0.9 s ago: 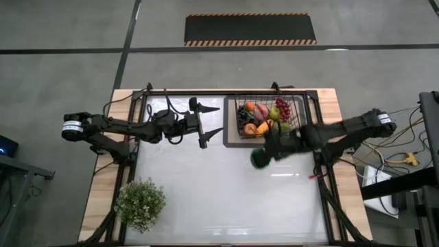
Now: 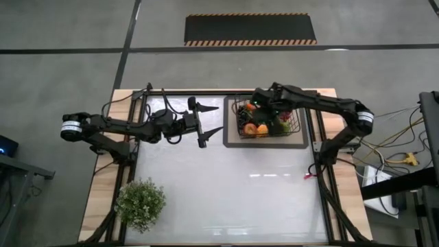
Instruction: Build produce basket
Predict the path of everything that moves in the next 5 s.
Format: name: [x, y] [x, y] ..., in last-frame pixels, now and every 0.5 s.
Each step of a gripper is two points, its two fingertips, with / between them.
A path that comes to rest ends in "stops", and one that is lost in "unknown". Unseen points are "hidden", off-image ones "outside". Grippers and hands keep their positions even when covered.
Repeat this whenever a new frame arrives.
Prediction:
green avocado: [259, 102] [259, 113] [263, 118] stops
robot's left gripper: [219, 109]/[223, 125] [219, 109]/[223, 126] [219, 109]/[223, 126] [219, 109]/[223, 126] [217, 110]/[221, 127] [192, 145]/[188, 161] [175, 143]/[174, 152] [169, 145]/[169, 146] [174, 149]/[174, 149] [176, 151]/[176, 151] [177, 152]/[177, 152]
robot's right gripper: [267, 123]/[264, 112] [267, 122]/[262, 113] [266, 124]/[262, 114] [267, 123]/[262, 110] [264, 124]/[261, 110] [249, 152]/[247, 136] [252, 144]/[252, 143] [269, 138]/[269, 138] [286, 133]/[286, 133] stops

